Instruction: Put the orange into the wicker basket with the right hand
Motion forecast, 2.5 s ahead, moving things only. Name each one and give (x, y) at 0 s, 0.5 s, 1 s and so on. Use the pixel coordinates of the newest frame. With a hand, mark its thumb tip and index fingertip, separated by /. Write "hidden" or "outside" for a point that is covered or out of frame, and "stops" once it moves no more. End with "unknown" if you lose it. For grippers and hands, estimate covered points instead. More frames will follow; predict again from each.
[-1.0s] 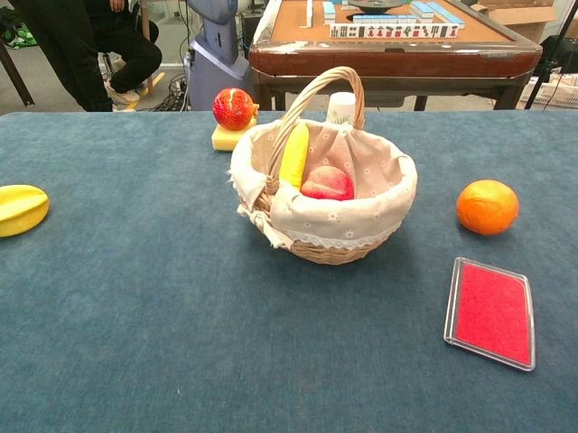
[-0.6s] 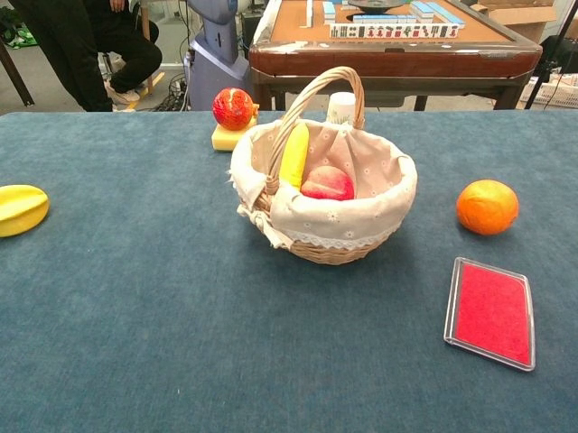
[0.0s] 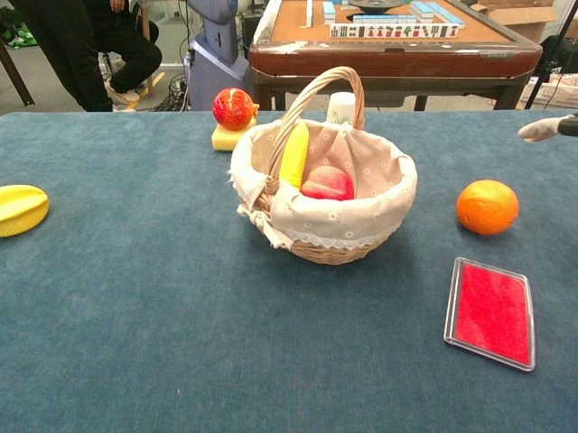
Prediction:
orange: (487, 207) (487, 207) (485, 182) (459, 112) (383, 157) (340, 216)
robot hand: (576, 200)/(519, 133) (513, 226)/(463, 161) (505, 200)/(464, 157) (484, 134)/(439, 69) (464, 129)/(414, 51) (497, 117)/(445, 37)

